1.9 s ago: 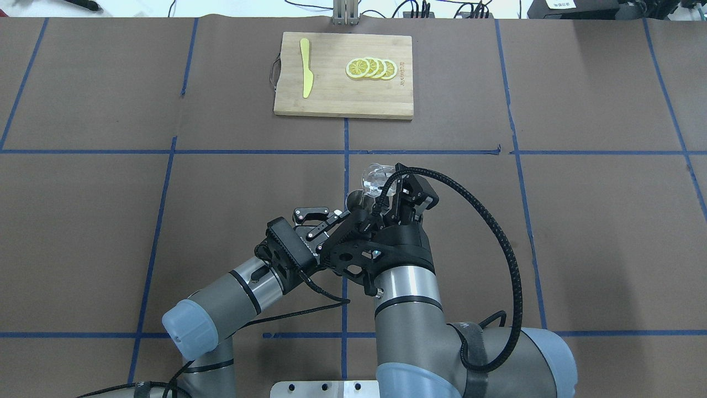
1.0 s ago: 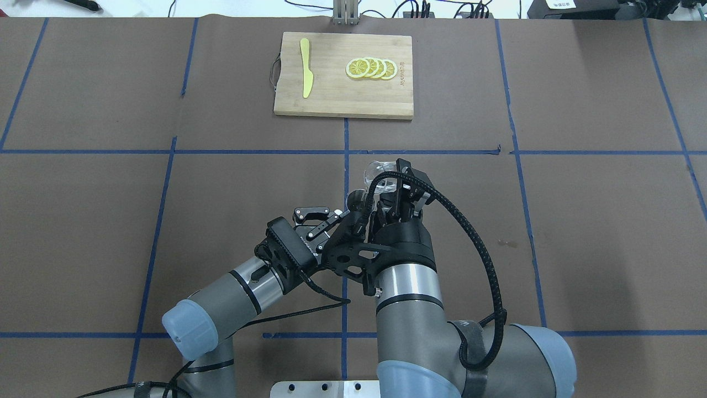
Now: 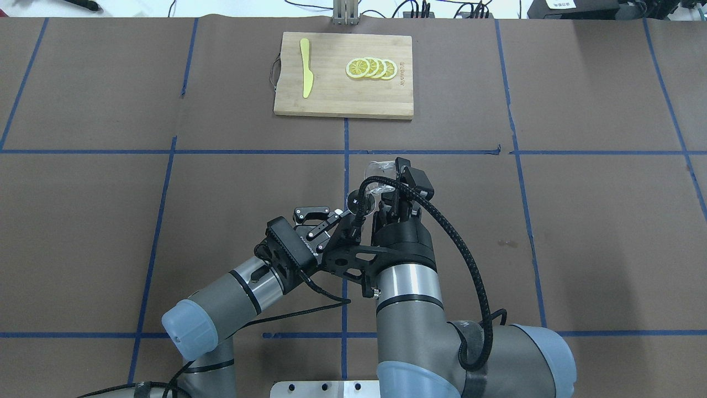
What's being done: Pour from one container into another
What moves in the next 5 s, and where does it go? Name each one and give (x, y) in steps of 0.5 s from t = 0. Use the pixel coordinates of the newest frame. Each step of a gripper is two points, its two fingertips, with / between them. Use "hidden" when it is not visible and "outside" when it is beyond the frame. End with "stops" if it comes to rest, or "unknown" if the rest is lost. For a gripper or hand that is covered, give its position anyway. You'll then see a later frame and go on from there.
steel jigger: (358, 207) (358, 207) (358, 205) (359, 203) (353, 193) (322, 176) (249, 168) (165, 171) (96, 180) (55, 190) (56, 199)
small clear glass cup: (384, 177) (383, 177) (381, 174) (379, 171) (399, 164) (438, 158) (478, 159) (489, 159) stops
robot's left gripper: (359, 210)/(366, 218) (360, 210)/(367, 218) (361, 209)/(368, 218) (362, 207)/(369, 215) (353, 195)/(361, 203) (323, 173)/(331, 181) (257, 164)/(266, 171) (160, 165)/(170, 170) (84, 175)/(94, 179) (57, 188)/(67, 192) (58, 198)/(67, 200)
robot's right gripper: (387, 180)/(400, 159) (386, 180)/(399, 159) (382, 180)/(399, 160) (374, 175)/(396, 157) (386, 167)/(413, 153) (425, 160)/(454, 151) (460, 161)/(488, 155) (472, 161)/(500, 155) stops

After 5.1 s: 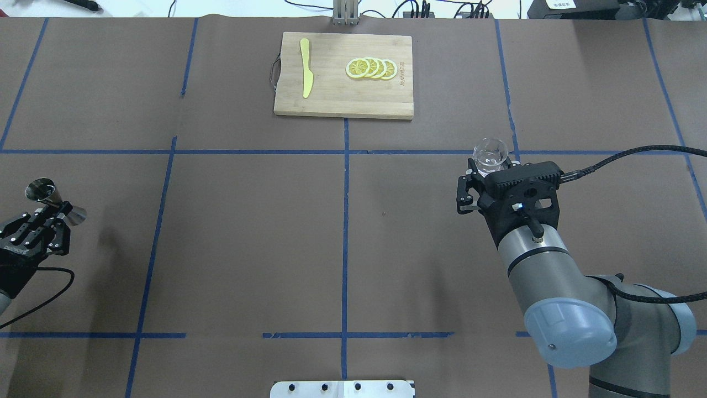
steel jigger: (56, 201) (63, 215) (63, 222) (64, 230) (67, 234) (70, 236) (73, 238) (74, 240) stops
robot's left gripper: (61, 202)/(71, 204) (69, 216)/(78, 218) (65, 222)/(74, 224) (69, 230)/(78, 232) (71, 233)/(80, 235) (75, 236)/(84, 238) (77, 237)/(86, 239) (79, 239)/(88, 241) (80, 240)/(89, 242) (74, 240)/(93, 245) (63, 242)/(100, 251)

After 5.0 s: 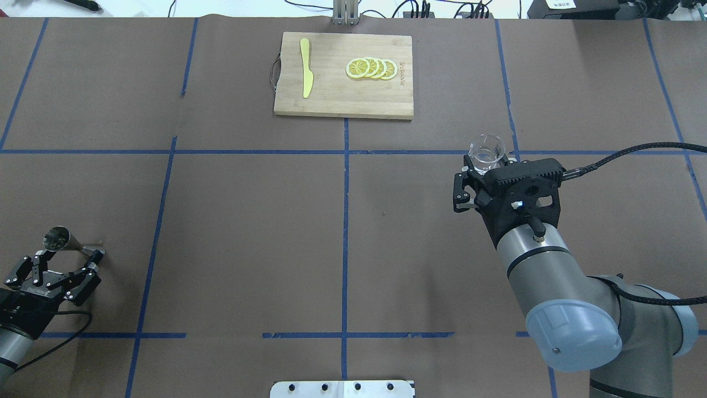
small clear glass cup: (486, 154) (486, 153) (486, 153) (486, 153) (486, 153) (486, 153) (486, 154) (487, 154) (488, 157) (489, 162) (500, 165)
robot's left gripper: (63, 242)/(100, 251) (62, 241)/(101, 251) (53, 238)/(92, 247) (50, 234)/(90, 243) (36, 229)/(77, 238) (30, 219)/(70, 232) (16, 183)/(56, 199) outside/(38, 158) outside/(27, 91) outside outside
robot's right gripper: (467, 157)/(496, 152) (468, 157)/(496, 151) (468, 157)/(496, 151) (468, 157)/(496, 152) (468, 157)/(496, 152) (468, 157)/(497, 152) (468, 157)/(497, 152) (469, 158)/(497, 152) (469, 160)/(497, 154) (468, 164)/(495, 160) (484, 166)/(510, 163)

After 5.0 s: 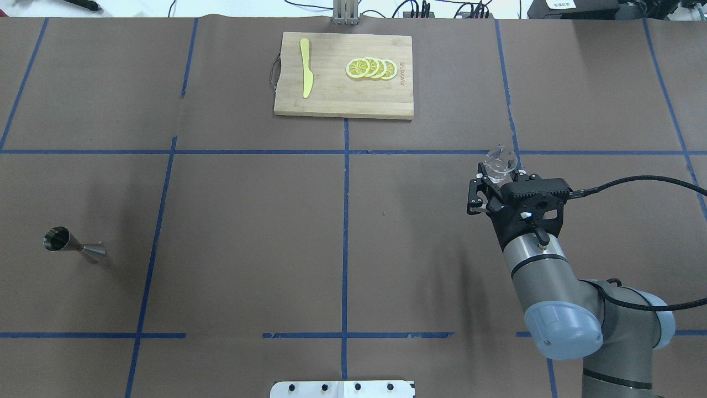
small clear glass cup: (499, 165) (533, 182) (545, 191) (544, 208) (546, 217) (549, 226) stops
robot's right gripper: (483, 165)/(509, 163) (516, 178)/(540, 178) (526, 187)/(549, 186) (525, 201)/(548, 200) (530, 216)/(552, 215) (530, 222)/(552, 221) (532, 225)/(553, 225) (533, 226)/(555, 225) (528, 227)/(562, 227) (526, 231)/(566, 230) (537, 240)/(577, 238)

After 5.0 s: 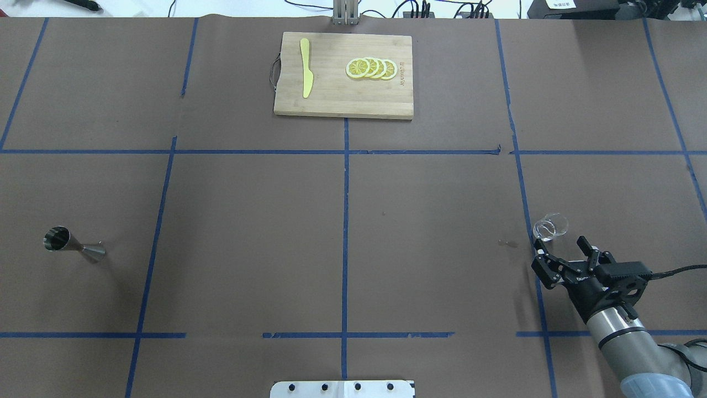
robot's right gripper: (537, 240)/(576, 238) (547, 244)/(588, 241) (550, 237)/(592, 232) (568, 206)/(611, 201) (607, 174)/(650, 169) (659, 130)/(705, 121) outside outside outside outside outside

